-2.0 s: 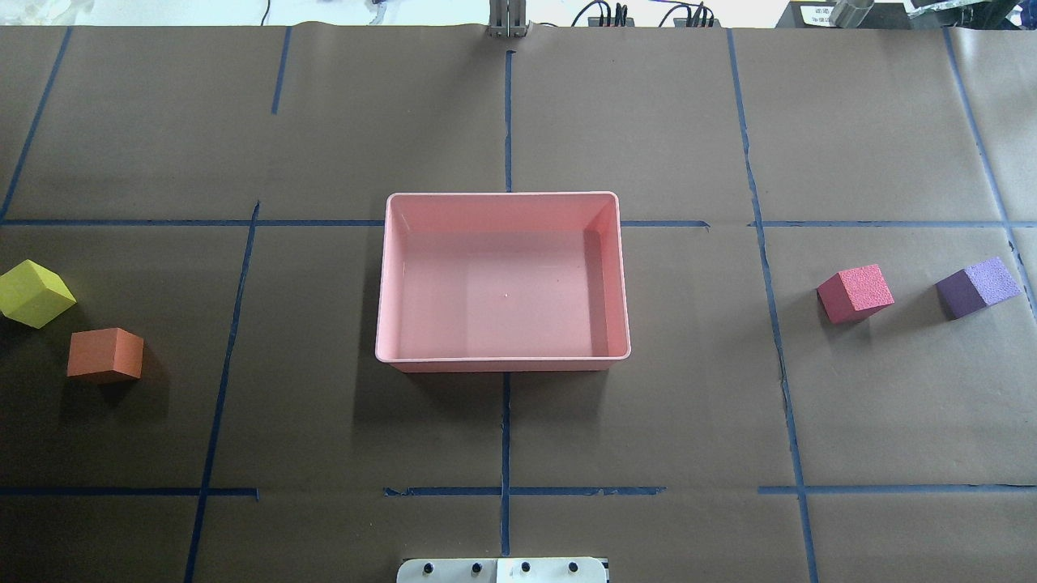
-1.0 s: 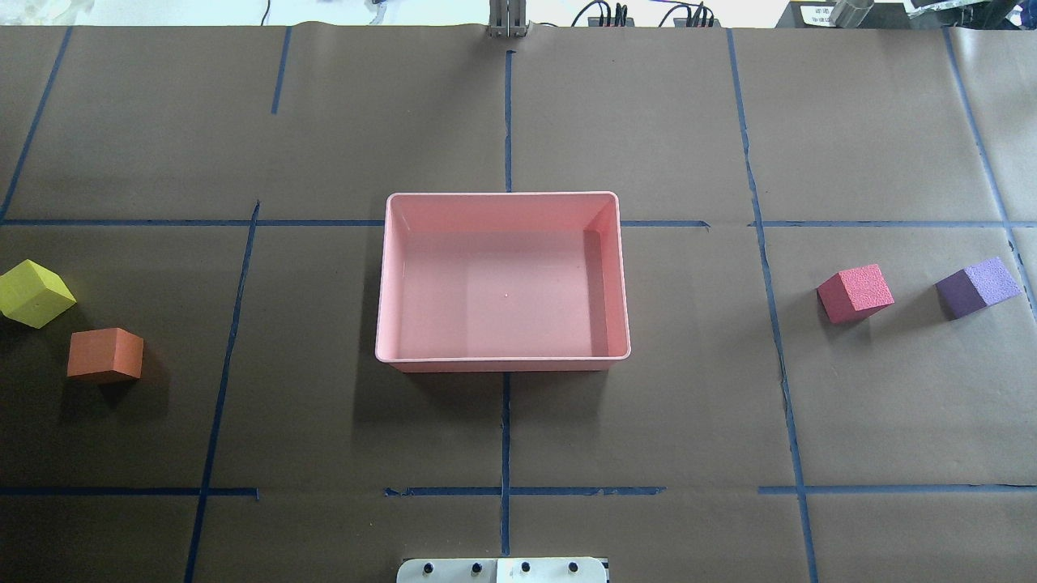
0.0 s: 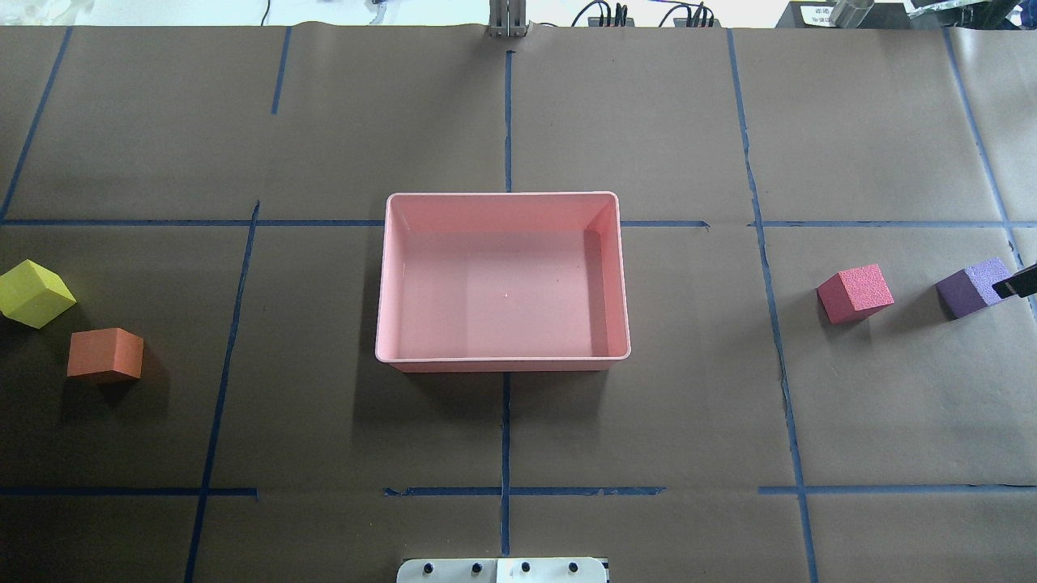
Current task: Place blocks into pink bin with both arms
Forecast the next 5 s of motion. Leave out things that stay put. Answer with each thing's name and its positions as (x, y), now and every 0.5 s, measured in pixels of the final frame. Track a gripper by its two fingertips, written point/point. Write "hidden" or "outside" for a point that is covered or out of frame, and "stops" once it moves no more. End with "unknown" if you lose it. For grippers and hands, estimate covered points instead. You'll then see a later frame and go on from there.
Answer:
purple block: (977, 287) (977, 287) (977, 287) (977, 287) (977, 287) (966, 273) (921, 227) (795, 244) (579, 304) (556, 320) (556, 321)
robot's left gripper: outside outside outside outside outside outside outside outside outside outside outside/(29, 293)
robot's right gripper: (1008, 293)/outside (992, 300)/outside (982, 301)/(1031, 282) (966, 302)/(1014, 281) (957, 303)/(1002, 285) (938, 275)/(972, 265) (872, 243)/(916, 236) (651, 271)/(696, 274) (546, 307)/(586, 313) (532, 317)/(594, 326) (580, 300)/(650, 313)

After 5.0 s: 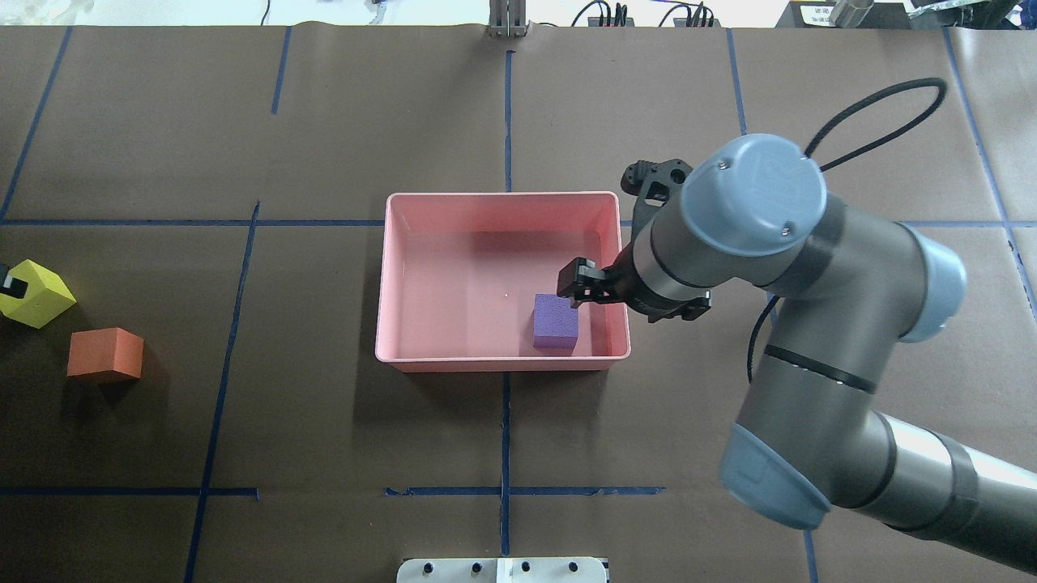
orange block: (105, 355) (105, 355) (105, 355) (115, 354) (200, 308) (319, 269) (421, 290) (460, 309) (478, 303) stops
robot's left gripper: outside/(37, 295) (46, 321)/(104, 309) (71, 349)/(130, 334) (89, 361)/(142, 350) (175, 321)/(210, 311) (348, 273)/(381, 251) (434, 302)/(468, 283) (444, 316)/(484, 298) (441, 319)/(495, 296) (443, 319)/(497, 296) (450, 313)/(506, 288)
robot's right gripper: (587, 300)/(658, 313) (655, 301)/(727, 313) (662, 302)/(734, 314) (668, 303)/(740, 315) (736, 292)/(809, 296) (794, 274)/(866, 271) (810, 264)/(880, 257) (808, 263)/(872, 255) (829, 279)/(889, 264) (832, 287)/(889, 272) (835, 296)/(885, 283)

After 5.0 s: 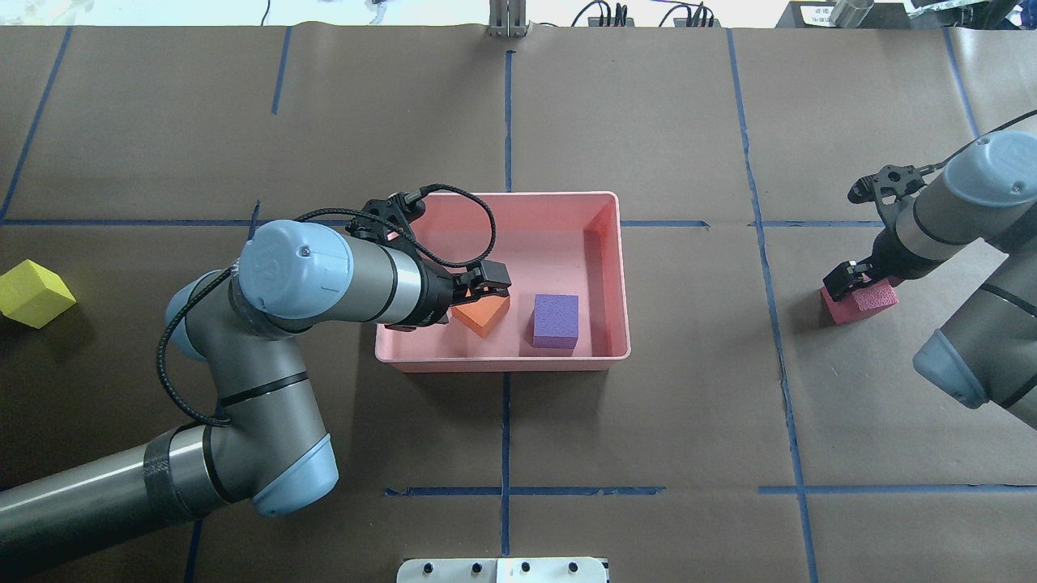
pinkish-red block: (859, 295) (840, 294) (739, 280) (638, 259) (555, 237) (551, 259) (559, 252) stops
robot's left gripper: (451, 312)/(507, 287) (465, 292)/(523, 261) (457, 287)/(515, 252) (422, 295)/(478, 260) (371, 312)/(426, 277) (332, 316)/(386, 285) (189, 297)/(249, 290) (25, 227)/(81, 252) outside/(2, 247) outside/(16, 267) (4, 258)/(38, 291)
robot's right gripper: (835, 297)/(884, 284) (823, 302)/(859, 292) (719, 273)/(757, 274) (592, 252)/(632, 264) (533, 226)/(571, 241) (519, 232)/(578, 253) (611, 233)/(671, 257) (758, 262)/(823, 278) (846, 269)/(911, 278) stops

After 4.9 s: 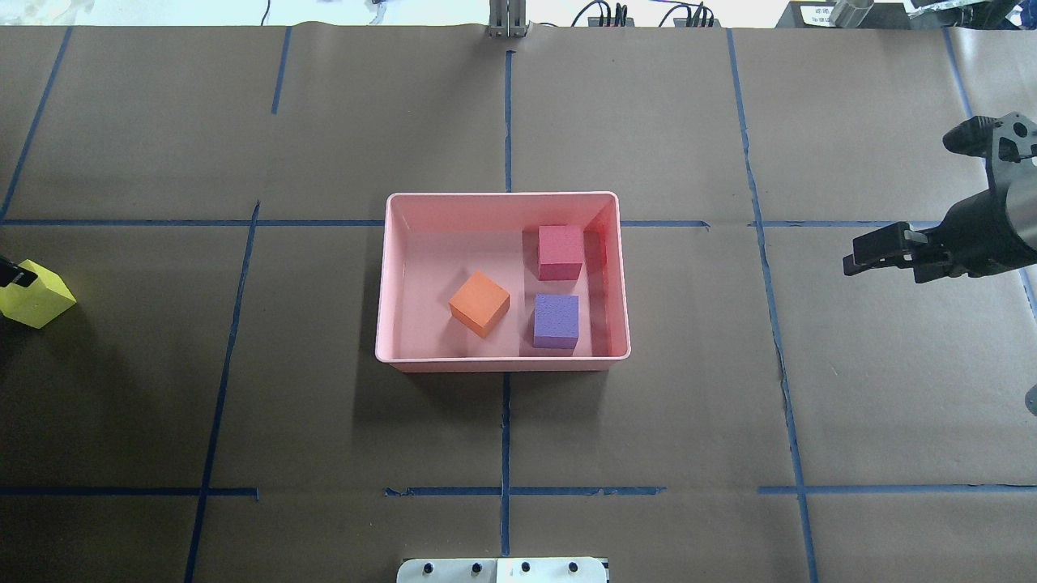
yellow block: (34, 293) (34, 293) (34, 293) (70, 276) (181, 277) (325, 292) (426, 306) (424, 318) stops
robot's left gripper: outside/(33, 284) (13, 268)/(44, 302) (20, 280)/(50, 312) (57, 279)/(78, 295) (222, 258)/(249, 257) (393, 283)/(425, 271) (410, 315)/(448, 302) (385, 310)/(439, 290) (270, 270)/(323, 252) (70, 243)/(124, 250) outside
robot's right gripper: (847, 267)/(912, 275) (846, 267)/(911, 274) (845, 267)/(911, 274) (845, 268)/(911, 275) (847, 266)/(913, 273) (850, 263)/(915, 270) (852, 263)/(918, 270) (870, 251)/(937, 261) (923, 254)/(990, 261) (999, 258)/outside outside

